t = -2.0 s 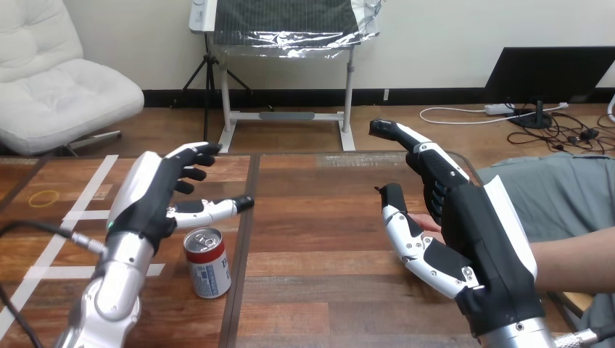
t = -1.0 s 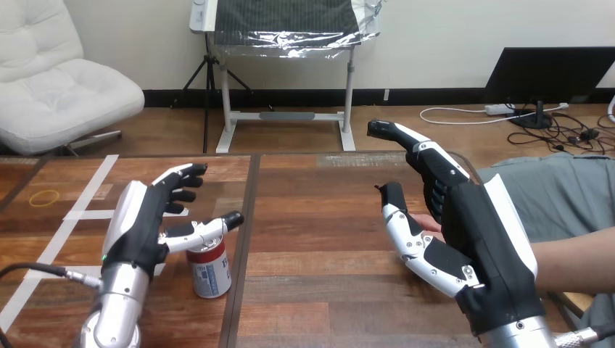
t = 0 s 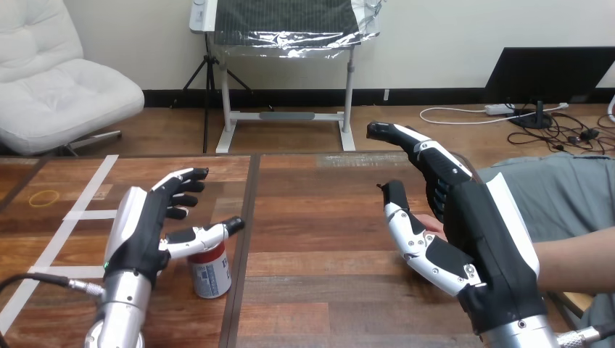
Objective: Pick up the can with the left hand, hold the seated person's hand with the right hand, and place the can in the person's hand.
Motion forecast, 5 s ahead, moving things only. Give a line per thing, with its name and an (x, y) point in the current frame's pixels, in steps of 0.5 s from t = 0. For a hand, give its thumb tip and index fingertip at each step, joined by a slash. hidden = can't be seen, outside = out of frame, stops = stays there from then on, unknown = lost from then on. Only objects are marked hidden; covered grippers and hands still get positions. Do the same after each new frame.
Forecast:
left robot hand: (243, 223)/(208, 172) (244, 229)/(208, 180) (244, 234)/(209, 186) (245, 239)/(209, 190) (245, 244)/(208, 197) (244, 251)/(208, 205) (243, 255)/(209, 210) (242, 258)/(211, 212) (240, 258)/(213, 217) (239, 258)/(214, 221) (240, 258)/(216, 223)

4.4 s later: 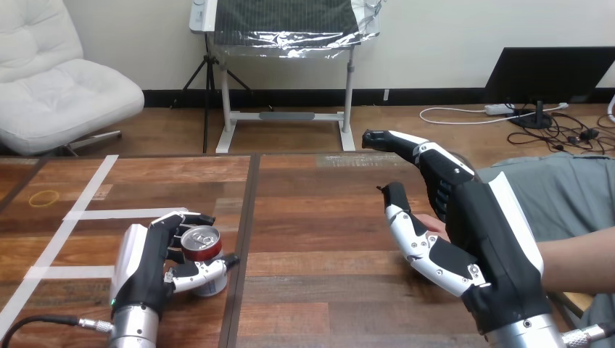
red and white drink can: (206, 261) (206, 262) (206, 263) (205, 264) (203, 265) (204, 267) (210, 266) (217, 260) (223, 253) (226, 248) (234, 244)
left robot hand: (238, 258)/(214, 221) (239, 258)/(215, 223) (241, 258)/(216, 225) (240, 258)/(216, 226) (239, 258)/(215, 227) (240, 260)/(216, 228) (246, 259)/(222, 226) (254, 255)/(231, 220) (259, 249)/(236, 213) (264, 245)/(242, 209) (272, 242)/(251, 206)

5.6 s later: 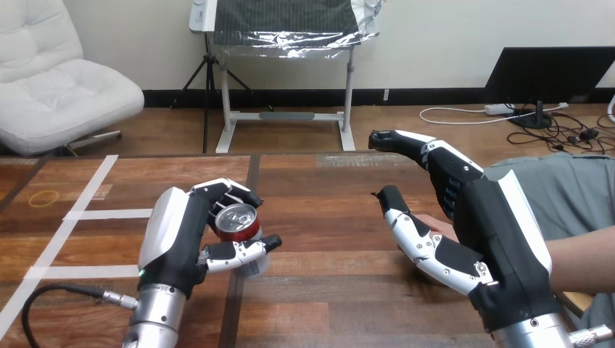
red and white drink can: (242, 240) (253, 240) (261, 240) (267, 238) (280, 228) (301, 214) (322, 204) (333, 203) (339, 204) stops
left robot hand: (281, 240)/(261, 203) (290, 243)/(274, 205) (300, 244)/(284, 205) (307, 242)/(292, 202) (319, 234)/(304, 192) (341, 222)/(327, 180) (363, 213)/(350, 170) (375, 213)/(362, 169) (381, 214)/(368, 171) (383, 217)/(370, 174) (383, 218)/(372, 175)
right robot hand: (384, 188)/(370, 139) (384, 188)/(372, 138) (385, 187)/(375, 137) (392, 189)/(386, 135) (412, 199)/(421, 137) (437, 226)/(453, 149) (461, 265)/(472, 172) (489, 282)/(487, 191) (514, 295)/(498, 208) (529, 306)/(504, 224) (536, 314)/(502, 233)

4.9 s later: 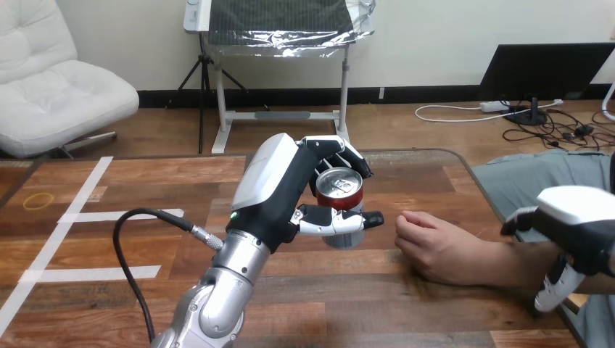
right robot hand: (535, 312)/(502, 232) (541, 322)/(505, 238) (548, 321)/(511, 238) (546, 321)/(515, 239) (541, 318)/(515, 239) (538, 315)/(514, 239) (533, 308)/(512, 237) (526, 305)/(510, 236) (521, 303)/(509, 236) stops

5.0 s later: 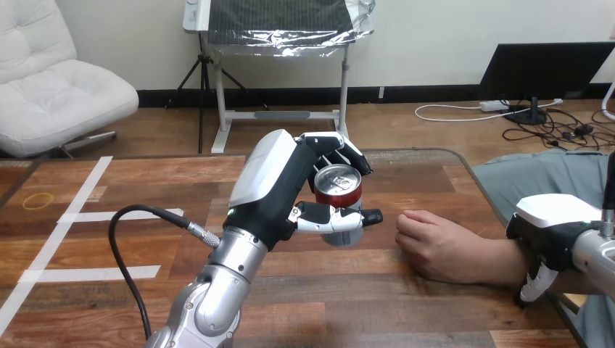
red and white drink can: (340, 205) (340, 205) (338, 205) (339, 204) (345, 198) (357, 190) (377, 186) (393, 187) (398, 186) (393, 186) (389, 185)
left robot hand: (382, 215)/(371, 172) (382, 215)/(371, 172) (380, 215)/(368, 173) (381, 213)/(369, 171) (387, 207)/(374, 164) (400, 201)/(388, 157) (421, 197)/(410, 152) (440, 200)/(428, 154) (446, 198)/(433, 154) (441, 196)/(429, 154) (440, 194)/(428, 154)
right robot hand: (518, 303)/(507, 236) (517, 304)/(506, 236) (518, 305)/(508, 236) (522, 307)/(512, 236) (520, 296)/(512, 221) (516, 287)/(507, 207) (512, 283)/(503, 201) (509, 279)/(500, 196) (505, 275)/(495, 191) (501, 275)/(489, 191) (498, 275)/(485, 191)
person's hand: (405, 211)/(399, 218) (405, 212)/(400, 218) (405, 213)/(399, 220) (399, 222)/(387, 236) (390, 215)/(367, 260) (393, 203)/(358, 258) (400, 198)/(354, 247) (406, 184)/(357, 217) (411, 184)/(367, 215) (407, 184)/(361, 215) (404, 184)/(357, 213)

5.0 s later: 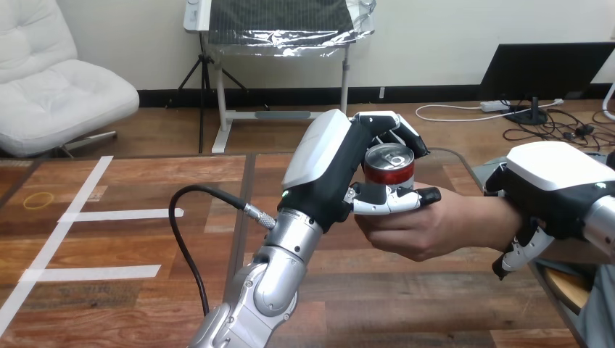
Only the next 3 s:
red and white drink can: (389, 185) (385, 188) (384, 202) (386, 205) (388, 207) stops
left robot hand: (440, 194)/(428, 154) (433, 196)/(427, 158) (439, 216)/(440, 152) (443, 197)/(426, 117) (382, 194)/(365, 124) (370, 192)/(350, 126) (346, 183)/(323, 121)
right robot hand: (498, 275)/(485, 191) (504, 279)/(483, 197) (512, 289)/(478, 209) (508, 281)/(475, 195) (515, 267)/(491, 182) (491, 253)/(478, 166) (462, 182)/(464, 114)
person's hand: (404, 184)/(357, 213) (398, 188)/(353, 217) (397, 203)/(353, 229) (398, 206)/(355, 225) (401, 205)/(358, 217) (404, 206)/(361, 215) (405, 207)/(363, 217)

